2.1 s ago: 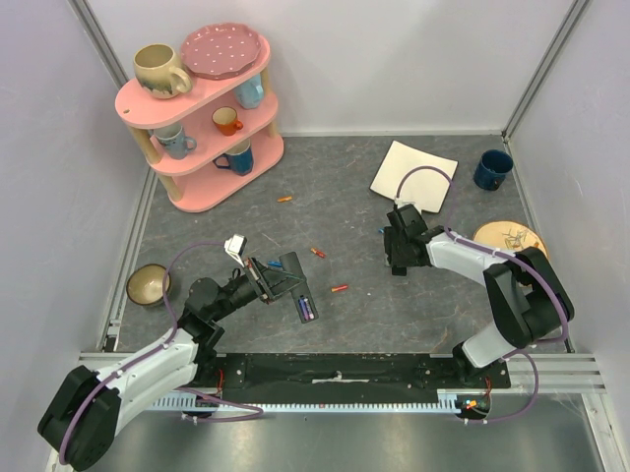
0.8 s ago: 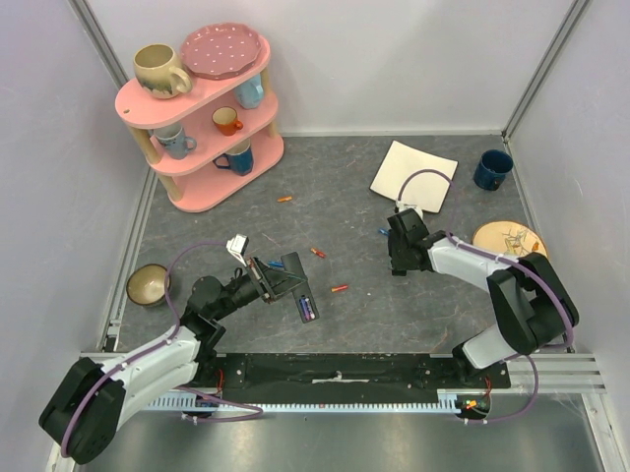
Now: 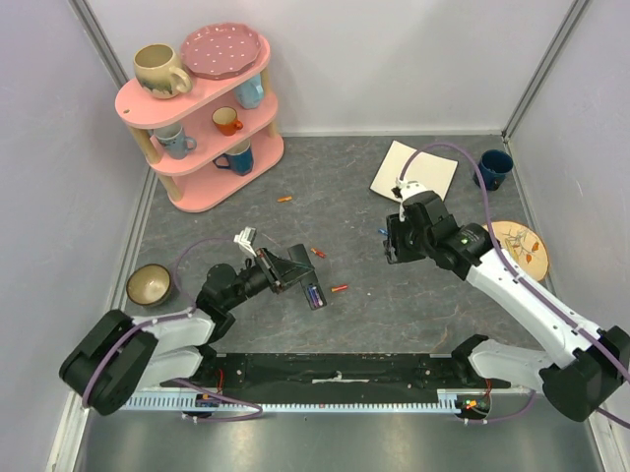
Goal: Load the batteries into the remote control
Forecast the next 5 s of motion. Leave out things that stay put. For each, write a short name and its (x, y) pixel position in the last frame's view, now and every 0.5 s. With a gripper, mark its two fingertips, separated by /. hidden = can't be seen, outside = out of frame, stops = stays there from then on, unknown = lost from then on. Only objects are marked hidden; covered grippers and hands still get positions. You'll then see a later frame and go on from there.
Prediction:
black remote control: (307, 276) (323, 269) stops
black battery cover: (392, 255) (370, 264) (349, 281) (338, 290) (334, 290) stops
robot's left gripper: (312, 267)/(313, 266) (329, 259)/(329, 258) (332, 261)/(333, 260) (330, 265)/(331, 263) (331, 265)/(332, 263) (330, 265)/(331, 263) (330, 264)/(330, 262) stops
robot's right gripper: (387, 251)/(399, 248) (367, 261)/(380, 256) (346, 283)/(357, 276) (335, 291)/(347, 284) (330, 290)/(342, 284) stops

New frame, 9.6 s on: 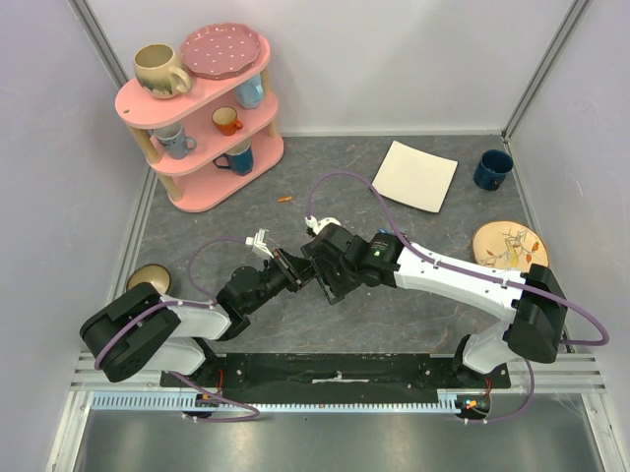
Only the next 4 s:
black remote control: (323, 273) (324, 273) (334, 273) (319, 242) (298, 225) (291, 234) (294, 241) stops
black battery cover: (332, 292) (333, 292) (342, 293) (326, 262) (296, 243) (285, 250) (289, 256) stops
robot's left gripper: (327, 264)/(328, 263) (329, 265)/(330, 263) (338, 264)/(339, 263) (320, 234)/(323, 233) (295, 216)/(300, 216) (283, 231)/(287, 232) (294, 235)/(302, 239) (283, 201)/(318, 206) (256, 256)/(289, 255)
robot's right gripper: (328, 290)/(339, 283) (329, 290)/(340, 284) (327, 289)/(346, 277) (352, 260)/(378, 248) (374, 265)/(402, 256) (377, 263)/(406, 254) (382, 264)/(411, 256) (385, 264)/(416, 257) (379, 269)/(410, 261)

